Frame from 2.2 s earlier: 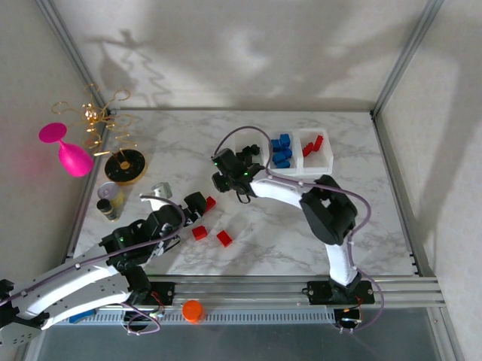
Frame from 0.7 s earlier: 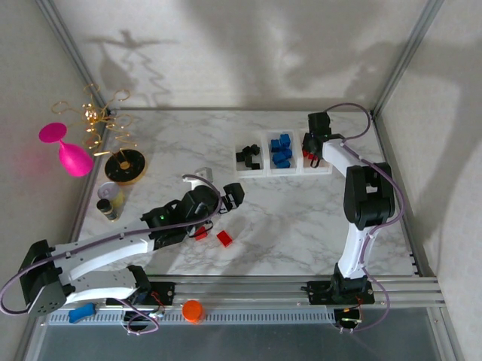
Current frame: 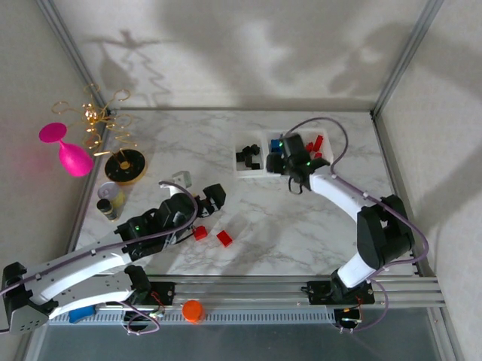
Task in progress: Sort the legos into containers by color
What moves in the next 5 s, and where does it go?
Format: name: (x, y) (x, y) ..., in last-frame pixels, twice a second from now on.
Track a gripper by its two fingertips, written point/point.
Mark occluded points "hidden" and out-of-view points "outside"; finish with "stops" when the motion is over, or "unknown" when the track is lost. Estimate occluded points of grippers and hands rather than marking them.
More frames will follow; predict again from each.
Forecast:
red lego brick: (209, 204) (209, 204) hidden hidden hidden hidden hidden hidden (315, 151) (315, 151) hidden
robot's left gripper: (196, 195)/(219, 186) (176, 204)/(198, 193) (166, 205)/(188, 194) (164, 205)/(186, 194) (166, 206)/(188, 194) (169, 204)/(193, 193) (192, 196)/(219, 189) (212, 192)/(238, 187) (214, 191)/(240, 186) (213, 190)/(239, 185) (194, 195)/(219, 187)
robot's right gripper: (272, 162)/(289, 163) (223, 203)/(243, 198) (200, 210)/(221, 197) (197, 212)/(214, 198) (200, 209)/(213, 200) (227, 186)/(242, 181) (295, 152)/(311, 155) (306, 138)/(321, 142) (310, 135)/(325, 139) (304, 127)/(324, 133) (258, 170)/(280, 169)

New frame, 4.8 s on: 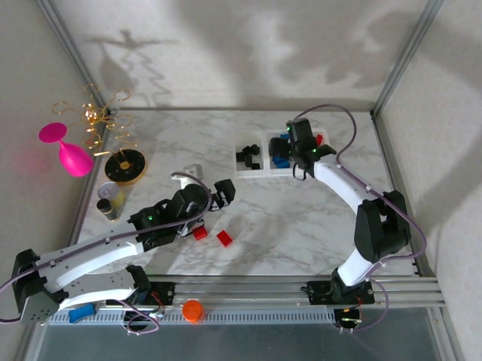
red lego brick: (224, 238) (224, 238) hidden hidden hidden hidden hidden hidden hidden (312, 141) (312, 141)
robot's left gripper: (203, 189)/(228, 182) (184, 203)/(209, 194) (176, 209)/(201, 199) (173, 208)/(198, 198) (173, 208)/(198, 198) (181, 204)/(206, 195) (196, 196)/(222, 189) (208, 191)/(234, 186) (215, 189)/(241, 183) (211, 187)/(237, 181) (186, 196)/(211, 187)
robot's right gripper: (276, 146)/(298, 149) (231, 208)/(252, 201) (218, 239)/(234, 229) (219, 237)/(231, 231) (221, 236)/(228, 233) (247, 194)/(254, 193) (295, 160)/(302, 161) (308, 134)/(315, 137) (307, 136)/(319, 139) (292, 133)/(310, 137) (236, 194)/(256, 189)

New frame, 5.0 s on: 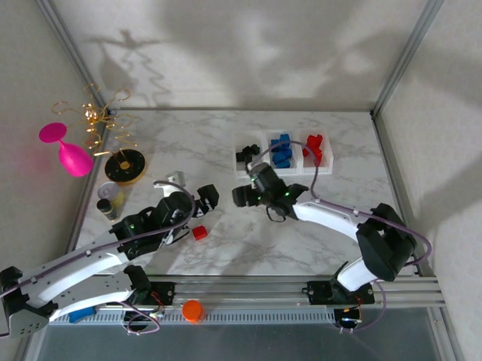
red lego brick: (200, 232) hidden hidden hidden hidden hidden hidden (308, 158) stops
robot's left gripper: (186, 196)/(211, 187) (168, 203)/(192, 192) (162, 206)/(186, 194) (163, 206)/(187, 194) (175, 200)/(200, 190) (200, 192)/(225, 185) (213, 185)/(239, 179) (208, 180)/(234, 174) (134, 178)/(160, 164) (122, 182)/(147, 170) (132, 177)/(157, 169)
robot's right gripper: (237, 194)/(257, 189) (195, 231)/(215, 218) (192, 236)/(208, 225) (196, 233)/(206, 227) (225, 197)/(236, 194) (297, 154)/(308, 157) (312, 142)/(323, 145) (309, 133)/(330, 141) (343, 172)/(366, 184) (331, 171)/(355, 179) (326, 172)/(351, 177)

